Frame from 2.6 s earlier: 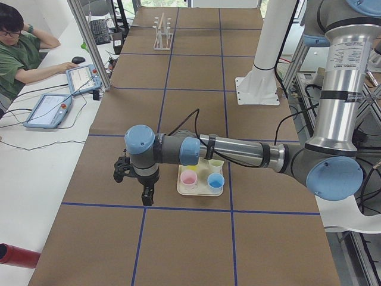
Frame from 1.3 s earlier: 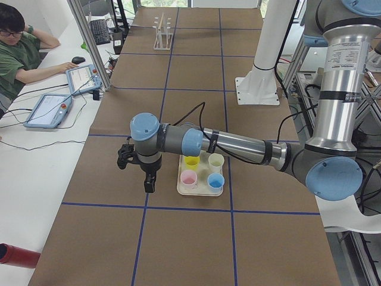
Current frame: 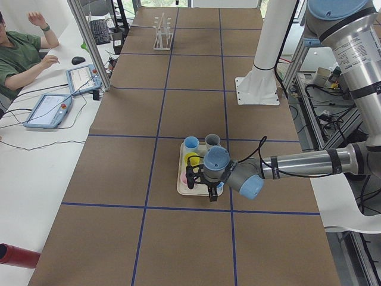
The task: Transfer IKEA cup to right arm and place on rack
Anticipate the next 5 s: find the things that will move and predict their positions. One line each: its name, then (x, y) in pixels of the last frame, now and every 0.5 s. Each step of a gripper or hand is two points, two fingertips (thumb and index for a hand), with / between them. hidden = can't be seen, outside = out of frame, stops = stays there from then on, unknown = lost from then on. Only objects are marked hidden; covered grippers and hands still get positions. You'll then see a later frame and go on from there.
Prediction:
light blue cup: (215, 183) (215, 183) (215, 183) (216, 182) (216, 181) (213, 178) (186, 158) (159, 138) (140, 117) (146, 92) (152, 67)
human hand on the right: (32, 17)/(28, 13) (41, 32)/(41, 31) (50, 47)/(54, 48) (54, 56)/(60, 59) (51, 57)/(57, 60) (49, 58)/(54, 61) (50, 58)/(54, 61) (50, 57)/(55, 61) (50, 56)/(54, 61) (49, 56)/(53, 60) (47, 55)/(52, 59)
robot's left gripper: (211, 196)/(209, 177) (215, 195)/(213, 177) (218, 194)/(217, 179) (219, 194)/(218, 184) (219, 191)/(219, 187) (220, 185)/(220, 185) (195, 181)/(195, 181) (155, 149)/(155, 149) (144, 123)/(144, 122) (151, 97)/(150, 97) (158, 70)/(158, 70)
robot's right gripper: (177, 5)/(177, 1) (176, 11)/(176, 8) (177, 15)/(176, 12) (177, 17)/(176, 14) (176, 18)/(176, 15) (175, 18)/(175, 15) (172, 19)/(171, 15) (165, 26)/(166, 22) (158, 33)/(161, 32) (155, 35)/(159, 36) (154, 31)/(160, 38)

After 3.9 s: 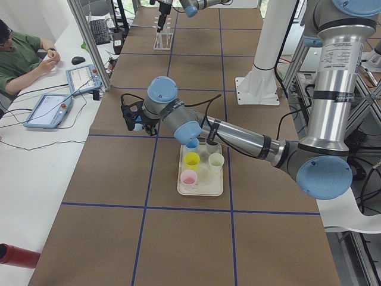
light blue cup: (139, 123) (144, 99) (150, 74) (156, 54) (161, 41) (164, 37) (165, 35) stops
robot's left gripper: (145, 128)/(145, 128) (148, 105)/(148, 104) (157, 76)/(157, 76) (164, 57)/(163, 57) (168, 43)/(168, 43) (169, 42)/(169, 41) (171, 40)/(171, 40) stops
robot's right gripper: (159, 32)/(161, 30) (156, 35)/(159, 35) (154, 33)/(159, 38) (155, 27)/(161, 37) (157, 25)/(163, 38) (157, 25)/(163, 38) (159, 27)/(165, 40) stops

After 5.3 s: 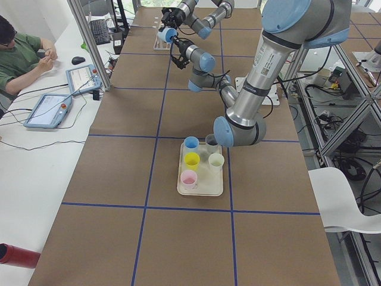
light blue cup: (167, 35) (164, 32) (158, 28) (146, 23) (150, 15) (156, 6) (163, 4) (169, 4) (175, 3) (174, 5) (173, 7)
robot's left gripper: (172, 39)/(171, 38) (175, 43)/(168, 34) (176, 47)/(167, 36) (173, 52)/(166, 40) (170, 62)/(166, 47) (166, 74)/(164, 57) (159, 92)/(158, 76) (158, 101)/(157, 85) stops
robot's right gripper: (160, 30)/(166, 42) (160, 31)/(164, 41) (151, 26)/(156, 36) (139, 19)/(143, 27) (138, 13)/(141, 16) (149, 5)/(151, 4) (161, 1)/outside outside (172, 5)/outside (172, 9)/(173, 3) (170, 12)/(171, 5)

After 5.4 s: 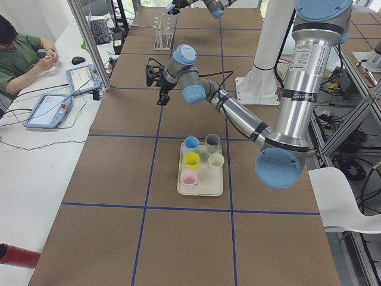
light blue cup: (171, 9) (171, 9) (170, 10) (170, 8) (168, 9) (167, 10) (166, 11) (165, 12) (170, 23) stops
robot's left gripper: (158, 104)/(158, 87) (158, 103)/(158, 87) (158, 103)/(158, 86) (158, 103)/(158, 86) (159, 104)/(158, 88) (159, 105)/(158, 88) (159, 105)/(158, 89) (159, 105)/(158, 89) (159, 105)/(158, 89) (159, 106)/(158, 89) (162, 112)/(162, 96)

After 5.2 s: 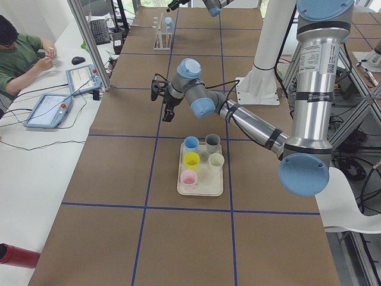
robot's left gripper: (164, 119)/(164, 103) (180, 151)/(181, 134) (201, 170)/(199, 153) (200, 176)/(198, 160) (197, 186)/(196, 169) (190, 192)/(188, 175) (186, 194)/(184, 177) (187, 195)/(185, 178) (189, 196)/(187, 179) (192, 195)/(190, 180) (195, 186)/(195, 182)
robot's right gripper: (167, 11)/(168, 6) (169, 10)/(171, 11) (172, 15)/(174, 19) (174, 22)/(176, 26) (175, 25)/(177, 30) stops

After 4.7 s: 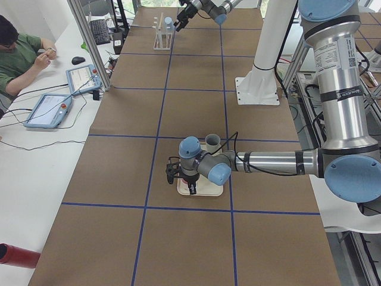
pink cup: (189, 179) (182, 180) (175, 181) (154, 163) (135, 134) (139, 96) (143, 57) (148, 54) (153, 51) (158, 48) (163, 48)
robot's left gripper: (192, 193)/(191, 183) (194, 179)/(194, 178) (182, 184)/(182, 183) (155, 175)/(154, 175) (137, 138)/(137, 138) (139, 98)/(139, 97) (149, 63)/(148, 62) (152, 56)/(151, 56) (155, 54)/(155, 54) (163, 52)/(162, 52) (169, 52)/(169, 52)
robot's right gripper: (174, 26)/(177, 31) (175, 26)/(177, 31) (174, 26)/(177, 31) (174, 26)/(177, 31) (173, 27)/(176, 33) (172, 27)/(176, 35) (172, 28)/(176, 39) (170, 33)/(175, 45) (168, 33)/(174, 46) (164, 34)/(170, 48) (163, 35)/(169, 48)

